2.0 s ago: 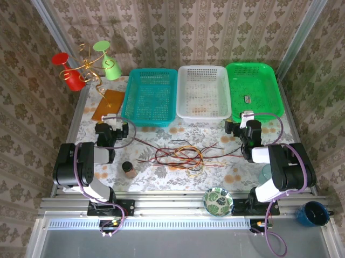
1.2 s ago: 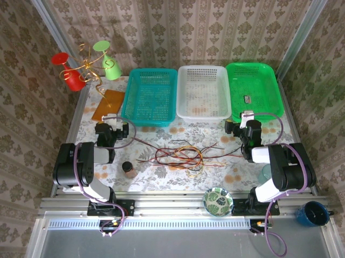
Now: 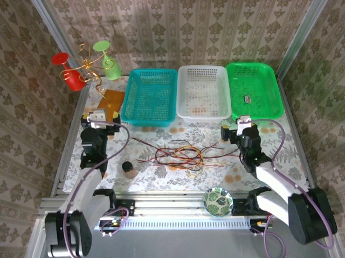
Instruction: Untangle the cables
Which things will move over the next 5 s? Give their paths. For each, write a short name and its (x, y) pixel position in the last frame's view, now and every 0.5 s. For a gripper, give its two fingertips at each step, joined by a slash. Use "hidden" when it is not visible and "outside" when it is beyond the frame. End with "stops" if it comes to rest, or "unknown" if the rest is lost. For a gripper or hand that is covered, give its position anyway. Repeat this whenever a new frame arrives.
red cable: (186, 158) (186, 158) (186, 158) (186, 158) (187, 157) (190, 149) (192, 138) (195, 122) (196, 116) (196, 112) (195, 111)
yellow cable: (192, 159) (192, 159) (192, 159) (192, 159) (192, 158) (190, 148) (192, 137) (195, 122) (197, 116) (197, 112) (195, 111)
robot's left gripper: (92, 113)/(114, 113) (125, 119)/(144, 122) (142, 130)/(159, 133) (143, 133)/(159, 134) (143, 134)/(158, 134) (145, 132)/(160, 133) (159, 133)/(172, 136) (164, 127)/(176, 132) (175, 128)/(183, 135) (184, 131)/(189, 136) (187, 133)/(189, 135)
robot's right gripper: (226, 125)/(245, 124) (202, 135)/(217, 125) (190, 147)/(196, 140) (189, 149)/(194, 144) (194, 149)/(194, 148) (195, 136)/(195, 135) (200, 123)/(201, 123) (207, 108)/(208, 108) (210, 100)/(211, 100) (210, 98)/(210, 97) (207, 96)/(207, 96)

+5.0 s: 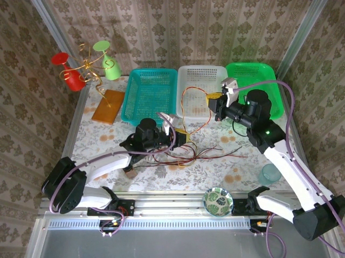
red cable: (195, 111) (194, 111) (190, 113) (169, 121) (169, 121) (169, 115) (168, 109) (164, 105) (146, 108) (117, 119) (134, 103)
yellow cable: (195, 111) (195, 112) (191, 113) (170, 121) (170, 121) (181, 115) (192, 109) (207, 104) (247, 98) (270, 100) (244, 64)
robot's left gripper: (187, 133)/(189, 135) (187, 132)/(187, 132) (182, 128)/(182, 128) (178, 121)/(178, 121) (178, 122)/(178, 122) (178, 122)/(178, 122) (160, 113)/(160, 113) (121, 108)/(121, 108) (90, 116)/(90, 116) (98, 109)/(98, 109) (101, 91)/(102, 91)
robot's right gripper: (207, 96)/(207, 96) (207, 97)/(207, 97) (203, 114)/(207, 111) (205, 108)/(212, 104) (189, 112)/(197, 113) (179, 117)/(182, 116) (199, 108)/(200, 108) (241, 97)/(242, 97) (284, 97)/(284, 97) (279, 94)/(279, 94) (258, 52)/(258, 52)

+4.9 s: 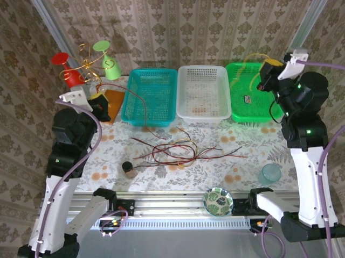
red cable: (133, 102) (138, 111) (143, 114) (144, 113) (145, 113) (144, 95) (144, 72) (149, 75) (156, 92) (159, 97) (158, 99)
yellow cable: (250, 67) (202, 49) (202, 42) (207, 57) (203, 86) (201, 96) stops
robot's left gripper: (102, 94)/(102, 93) (112, 102)/(112, 102) (119, 109)/(119, 109) (121, 109)/(121, 109) (125, 110)/(125, 110) (120, 94)/(120, 94) (111, 50)/(111, 49) (128, 66)/(128, 66) (140, 99)/(140, 99) (147, 112)/(149, 112) (139, 101)/(154, 99)
robot's right gripper: (266, 61)/(266, 61) (214, 43)/(215, 43) (215, 25)/(216, 25) (213, 56)/(213, 56) (208, 103)/(210, 102) (206, 87)/(222, 85) (208, 97)/(223, 96) (209, 97)/(225, 96) (212, 97)/(228, 96) (212, 102)/(229, 100) (212, 104)/(229, 103)

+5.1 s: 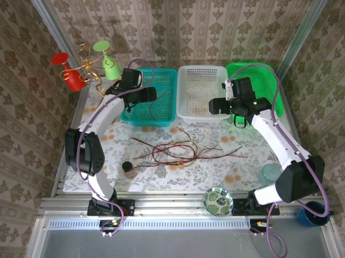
red cable: (180, 153) (180, 153) (180, 153) (180, 153) (180, 153) (180, 153) (183, 150) (187, 144) (191, 137) (193, 134) (194, 135)
black cable: (181, 152) (181, 152) (181, 152) (181, 152) (181, 152) (181, 152) (184, 149) (188, 143) (191, 136) (193, 134) (194, 134)
robot's left gripper: (139, 96)/(153, 95) (153, 104)/(165, 105) (171, 122)/(182, 126) (200, 135)/(208, 141) (202, 142)/(208, 147) (202, 149)/(204, 151) (205, 145)/(205, 145) (209, 123)/(209, 123) (210, 112)/(210, 112) (212, 114)/(212, 114) (208, 113)/(216, 117)
robot's right gripper: (212, 105)/(229, 104) (212, 115)/(227, 116) (218, 137)/(231, 145) (235, 127)/(246, 138) (239, 126)/(250, 137) (240, 126)/(251, 137) (238, 124)/(248, 135) (239, 103)/(242, 113) (227, 98)/(229, 107) (223, 99)/(224, 104) (223, 100)/(223, 100)

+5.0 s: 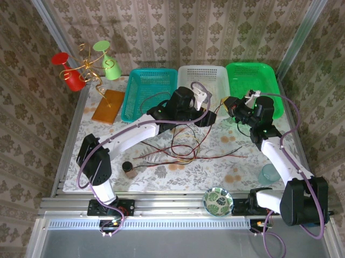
red cable: (194, 135) (193, 134) (193, 133) (193, 132) (193, 132) (193, 130) (193, 119) (184, 107) (173, 105) (163, 110) (158, 118)
black cable: (194, 134) (194, 134) (194, 133) (194, 132) (195, 132) (196, 130) (206, 117) (214, 107) (219, 105) (222, 109) (224, 119)
robot's left gripper: (208, 113)/(216, 117) (213, 107)/(220, 111) (216, 104)/(222, 107) (219, 102)/(223, 104) (221, 99)/(222, 100) (216, 99)/(216, 99) (190, 88)/(191, 88) (151, 86)/(151, 86) (124, 88)/(124, 88) (104, 94)/(104, 94) (93, 100)/(93, 100)
robot's right gripper: (223, 99)/(223, 100) (223, 98)/(223, 99) (223, 98)/(223, 98) (224, 97)/(224, 97) (223, 98)/(223, 98) (230, 99)/(230, 100) (245, 98)/(245, 98) (265, 92)/(265, 92) (275, 92)/(276, 92) (288, 97)/(289, 98) (300, 105)/(300, 106)

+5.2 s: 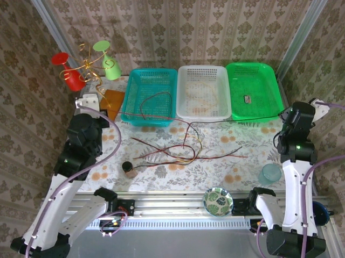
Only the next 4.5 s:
red cable: (157, 121) (110, 144) (108, 128) (113, 99) (122, 86) (133, 79) (146, 103) (150, 105) stops
black cable: (224, 123) (244, 152) (243, 155) (243, 147) (256, 120) (270, 91) (272, 90) (271, 85) (274, 75) (277, 58)
robot's left gripper: (92, 102)/(92, 102) (81, 111)/(81, 111) (90, 107)/(91, 107) (95, 69)/(95, 69) (102, 22)/(102, 22) (123, 14)/(123, 14) (145, 63)/(145, 63) (154, 96)/(155, 96) (142, 89)/(157, 91) (140, 89)/(156, 92)
robot's right gripper: (300, 109)/(300, 110) (309, 122)/(309, 122) (298, 121)/(299, 122) (288, 111)/(289, 111) (295, 77)/(295, 77) (304, 61)/(304, 61) (307, 57)/(307, 58) (318, 41)/(318, 41) (330, 17)/(330, 17) outside

